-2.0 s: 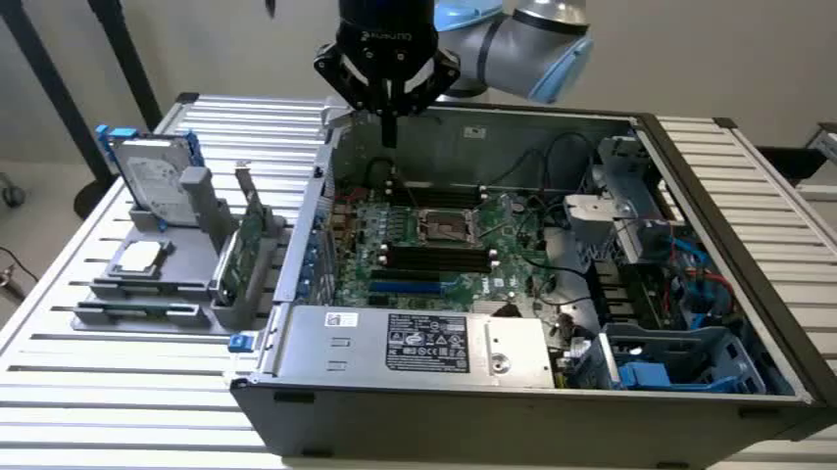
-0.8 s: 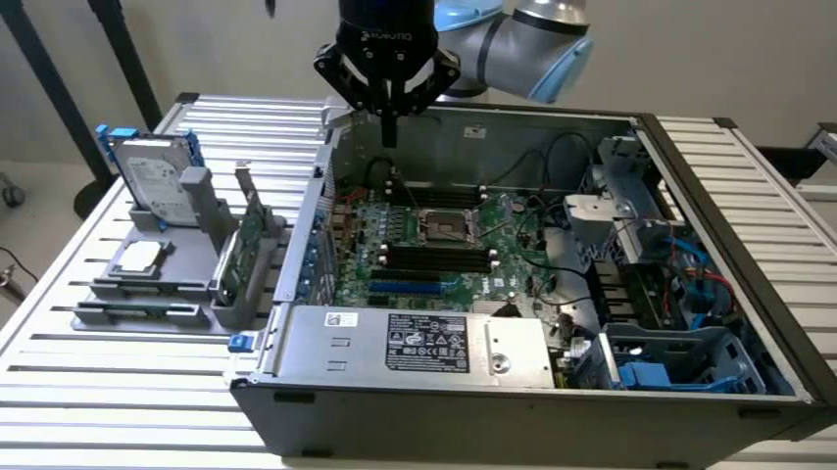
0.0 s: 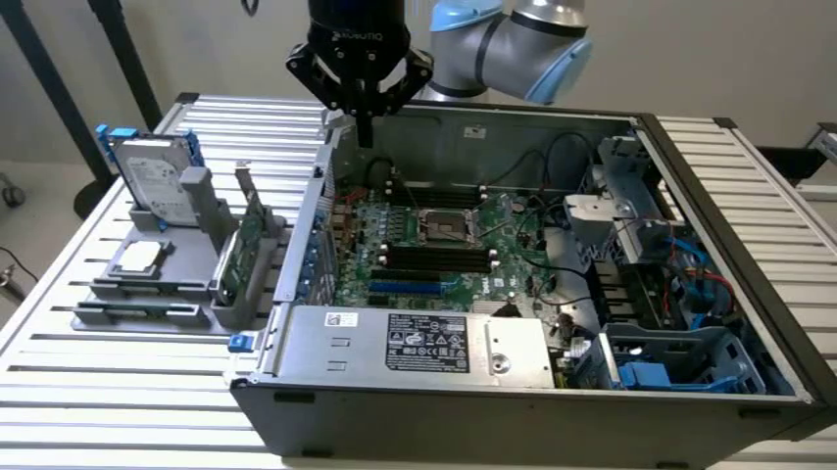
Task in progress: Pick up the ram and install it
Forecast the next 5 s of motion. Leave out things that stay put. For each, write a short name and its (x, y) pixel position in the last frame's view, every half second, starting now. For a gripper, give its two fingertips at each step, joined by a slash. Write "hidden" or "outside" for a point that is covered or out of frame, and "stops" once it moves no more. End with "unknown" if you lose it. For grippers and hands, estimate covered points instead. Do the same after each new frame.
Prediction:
gripper: (366, 141)/(366, 141) (343, 142)/(342, 142) (319, 143)/(319, 143) (295, 144)/(295, 144) (273, 146)/(272, 146) (251, 148)/(250, 148) (229, 151)/(228, 151) (207, 154)/(206, 154) (185, 158)/(184, 158) (163, 161)/(162, 161) (141, 163)/(141, 163)

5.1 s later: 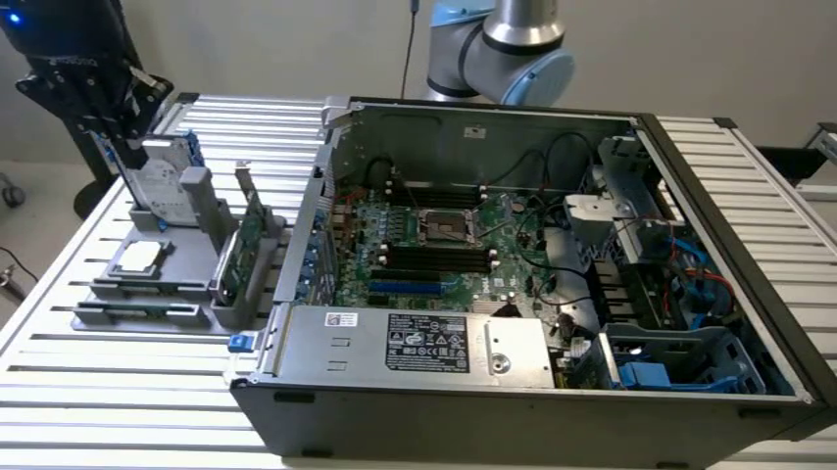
gripper: (138, 163)/(137, 163) (125, 167)/(125, 167) (119, 176)/(118, 176) (111, 188)/(110, 188) (108, 201)/(107, 201) (109, 212)/(108, 212) (103, 219)/(103, 219) (98, 226)/(97, 226) (97, 237)/(96, 237) (97, 248)/(96, 248) (99, 251)/(98, 251)

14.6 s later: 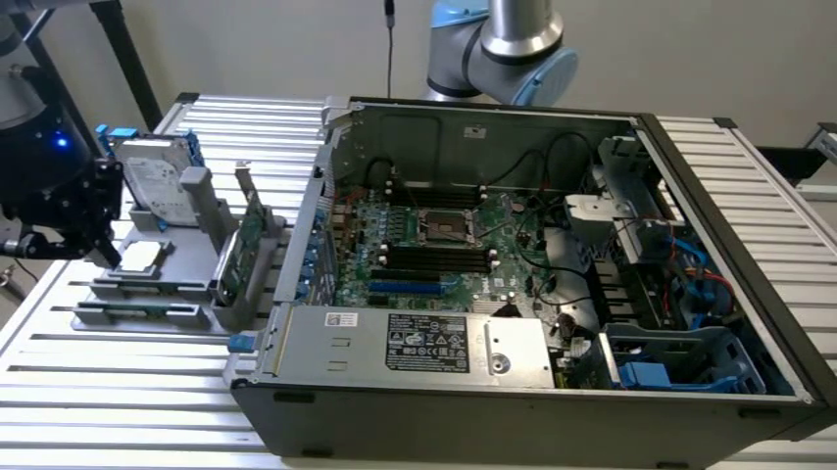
gripper: (108, 264)/(107, 264) (108, 264)/(108, 265) (108, 264)/(108, 265) (108, 264)/(108, 265) (108, 264)/(108, 265) (106, 264)/(106, 265) (106, 264)/(105, 265) (106, 264)/(105, 265) (106, 263)/(104, 266) (111, 255)/(99, 275) (114, 255)/(97, 285)

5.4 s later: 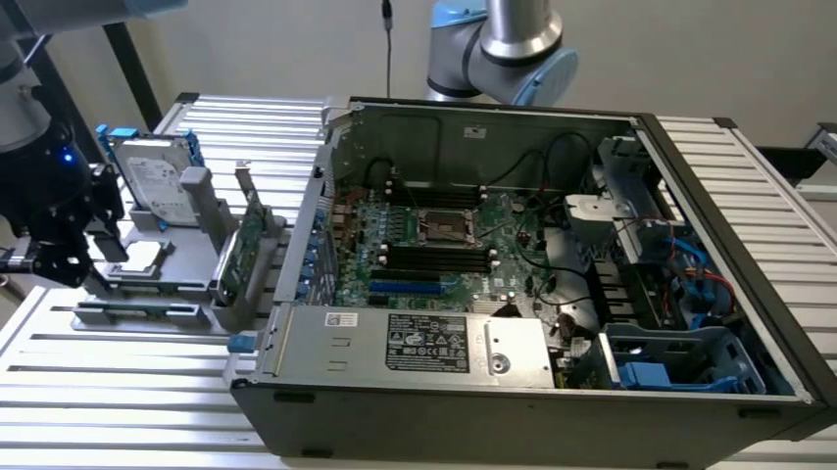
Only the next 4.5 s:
gripper: (116, 262)/(100, 292) (119, 270)/(103, 300) (127, 275)/(111, 305) (133, 279)/(118, 309) (137, 284)/(122, 314) (141, 288)/(126, 318) (145, 290)/(131, 319) (145, 292)/(131, 321) stops

